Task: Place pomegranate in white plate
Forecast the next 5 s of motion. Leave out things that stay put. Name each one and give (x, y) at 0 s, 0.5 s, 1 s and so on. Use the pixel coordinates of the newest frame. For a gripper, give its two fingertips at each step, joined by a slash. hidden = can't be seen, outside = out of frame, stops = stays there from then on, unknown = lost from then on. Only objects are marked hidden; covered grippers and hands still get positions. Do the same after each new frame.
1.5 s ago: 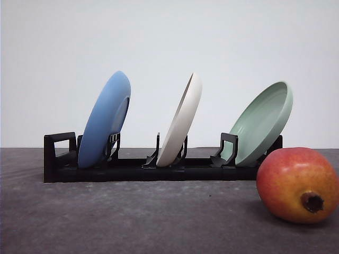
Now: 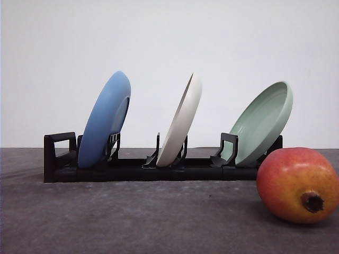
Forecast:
white plate: (180, 120) (180, 120) (180, 120) (180, 120) (180, 119) (180, 111) (175, 46) (133, 58) (88, 142) (87, 191) (93, 205)
robot's left gripper: outside (145, 10)/outside (188, 75)/(216, 59) (197, 98)/(222, 89) (206, 95)/(206, 95) (203, 92)/(203, 92) outside outside (110, 141)/(110, 141) (133, 244)/outside (127, 191)/(157, 234)

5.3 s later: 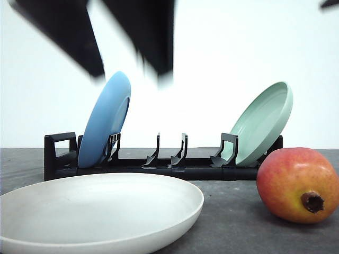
red pomegranate: (298, 185) (298, 185) (278, 161) (256, 135) (233, 118) (186, 142) (139, 166) (110, 180) stops
robot's left gripper: (102, 33)/(144, 7) outside outside outside outside outside outside outside outside outside outside
robot's right gripper: outside/(304, 27) (253, 113)/(300, 132) (259, 195)/(312, 205) (273, 202)/(304, 207) (153, 120)/(182, 129) (78, 160)/(114, 166) (77, 209)/(118, 208) (68, 206)/(130, 206) (165, 15)/(210, 40) outside outside

